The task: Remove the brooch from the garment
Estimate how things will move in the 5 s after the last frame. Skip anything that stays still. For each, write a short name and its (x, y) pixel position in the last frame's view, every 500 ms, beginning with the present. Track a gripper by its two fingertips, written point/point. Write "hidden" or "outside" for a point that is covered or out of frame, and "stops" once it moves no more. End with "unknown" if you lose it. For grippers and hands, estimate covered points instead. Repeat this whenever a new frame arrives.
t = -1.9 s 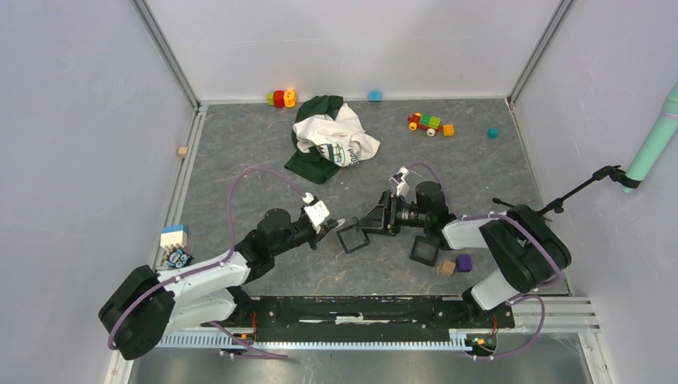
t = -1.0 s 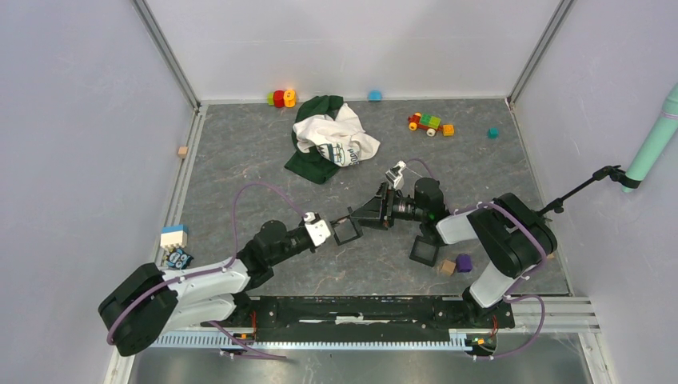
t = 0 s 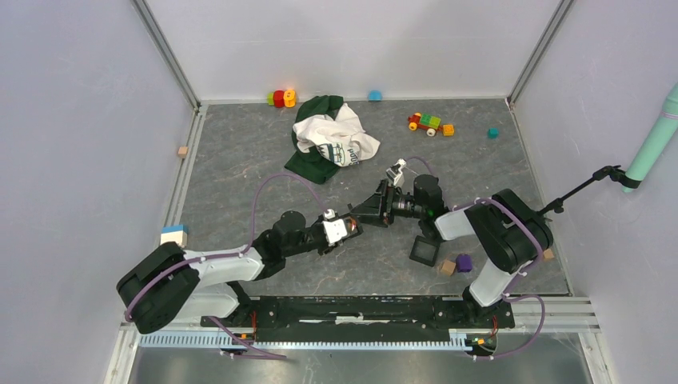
green and white garment: (331, 138) (331, 138) (331, 138) (331, 138) (330, 138) (330, 138) (329, 138) (320, 145) (319, 184) (327, 214) (333, 237)
black square box: (349, 227) (366, 215) (402, 199) (423, 199) (437, 199) (437, 199) (437, 198) (436, 198) hidden hidden (436, 198)
round brooch: (353, 224) (366, 214) (404, 198) (424, 198) (438, 198) (438, 198) (438, 198) hidden hidden hidden hidden
robot's left gripper: (347, 225)/(351, 237) (345, 222)/(350, 236) (336, 213)/(347, 230) (329, 208)/(344, 225) (311, 195)/(335, 207) (288, 166)/(307, 161) (292, 144)/(308, 136) (305, 135)/(305, 135) (293, 129)/(293, 129) (321, 162)/(336, 160) (321, 178)/(336, 181)
robot's right gripper: (352, 212)/(358, 218) (371, 200)/(378, 206) (398, 189)/(413, 193) (426, 193)/(449, 194) (424, 183)/(452, 183) (378, 169)/(396, 163) (338, 150)/(355, 142) (327, 147)/(327, 147) (329, 148)/(329, 148) (368, 180)/(385, 175) (360, 190)/(379, 181)

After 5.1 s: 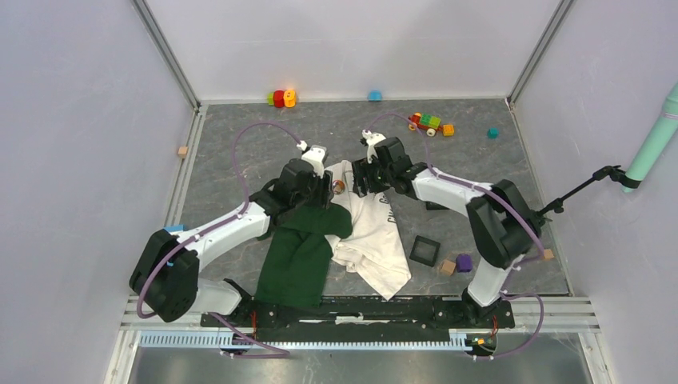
robot's left gripper: (318, 189)/(332, 193) (321, 191)/(336, 196) (322, 190)/(336, 195) (326, 192)/(339, 196) (329, 192)/(334, 194) (331, 192)/(344, 196) (336, 197)/(336, 197) (327, 193)/(327, 193) (327, 197)/(327, 197) (331, 190)/(331, 190) (338, 184)/(338, 184)
robot's right gripper: (355, 189)/(374, 182) (357, 188)/(357, 188) (355, 193)/(355, 193) (358, 193)/(358, 193) (358, 193)/(358, 193) (357, 194)/(357, 194) (358, 193)/(358, 193) (367, 191)/(367, 191) (368, 217)/(369, 216) (351, 201)/(366, 192) (353, 187)/(357, 186)

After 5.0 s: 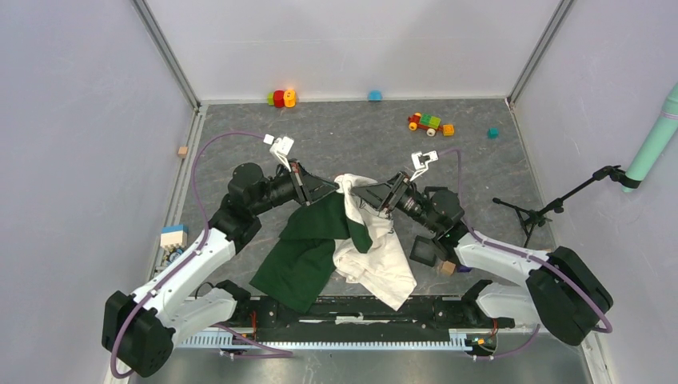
robot's left gripper: (338, 184)/(338, 184) (340, 187)/(340, 187) (340, 186)/(340, 186) (338, 190)/(338, 190) (335, 191)/(335, 191) (335, 192)/(335, 192) (338, 194)/(338, 194) (331, 194)/(331, 194) (317, 205)/(317, 205) (321, 198)/(321, 198) (331, 195)/(331, 195)
robot's right gripper: (353, 187)/(358, 186) (350, 187)/(351, 186) (346, 185)/(347, 184) (341, 187)/(342, 186) (339, 190)/(340, 190) (337, 194)/(340, 192) (344, 201)/(346, 199) (346, 200)/(346, 200) (348, 189)/(352, 188) (349, 197)/(360, 188) (343, 205)/(346, 196)

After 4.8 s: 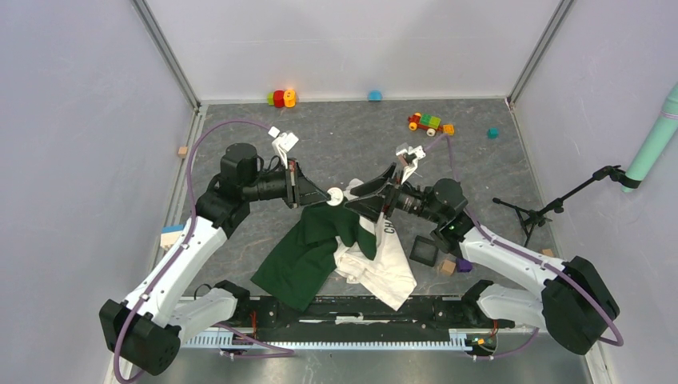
round brooch: (335, 196) (337, 196) (338, 197) (339, 197) (339, 199) (338, 199) (340, 198) (341, 198) (345, 209) (351, 224) (354, 236)
robot's left gripper: (330, 196)/(330, 196) (332, 195)/(332, 195) (334, 196)/(334, 196) (335, 199)/(335, 199) (336, 202)/(336, 202) (335, 201)/(335, 201) (336, 201)/(336, 201) (337, 201)/(337, 201) (339, 202)/(339, 202) (340, 210)/(340, 210) (351, 236)/(351, 236)
robot's right gripper: (345, 203)/(350, 191) (342, 203)/(344, 196) (339, 201)/(340, 197) (339, 201)/(340, 200) (338, 203)/(338, 202) (338, 201)/(338, 201) (339, 200)/(339, 200) (340, 199)/(340, 198) (343, 198)/(344, 196) (354, 195)/(363, 187) (404, 216)/(433, 214)

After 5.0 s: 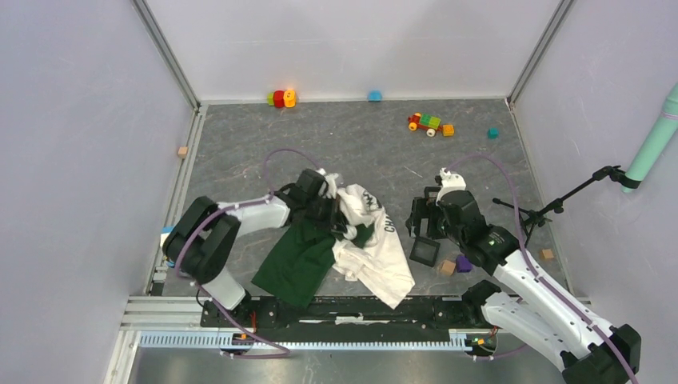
green and white garment: (334, 247) (327, 219) (321, 195) stops
black square box: (425, 250) (422, 250) (418, 248) (406, 243) (400, 241) stops
round brooch: (350, 231) (338, 216) (330, 206) (335, 217) (337, 227) (334, 227) (333, 226) (335, 226) hidden hidden hidden
robot's left gripper: (345, 229)/(345, 229) (334, 174)/(334, 174) (326, 205)/(326, 205) (329, 214)/(329, 214) (336, 229)/(336, 229) (330, 227)/(330, 227) (330, 228)/(330, 228) (330, 228)/(330, 228) (345, 206)/(345, 206) (350, 215)/(362, 225) (355, 215)/(367, 225)
robot's right gripper: (407, 221)/(436, 219) (413, 242)/(442, 239) (395, 255)/(417, 257) (374, 248)/(394, 245) (391, 243)/(415, 231) (392, 249)/(416, 234) (390, 247)/(410, 233) (390, 246)/(408, 234) (394, 243)/(411, 240) (398, 244)/(411, 245) (400, 241)/(414, 242)

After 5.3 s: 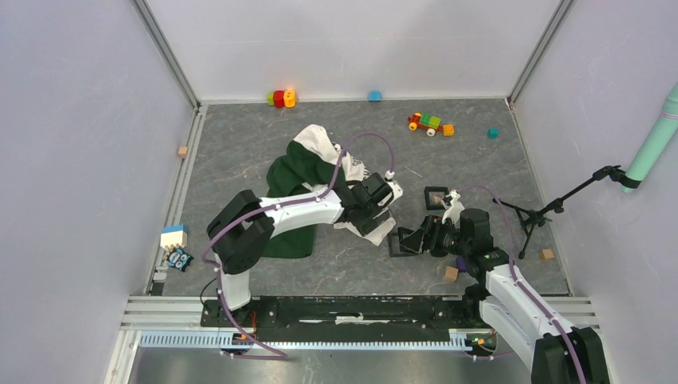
green and white garment: (321, 195) (322, 195) (323, 195) (323, 195) (322, 195) (322, 194) (320, 193) (316, 195) (311, 200) stops
robot's left gripper: (351, 207)/(365, 226) (363, 204)/(367, 214) (357, 200)/(364, 216) (362, 211)/(366, 218) (357, 204)/(372, 218) (362, 209)/(381, 229) (357, 206)/(369, 216) (359, 210)/(361, 211) (347, 213)/(352, 214) (342, 211)/(348, 212) (328, 203)/(342, 208)

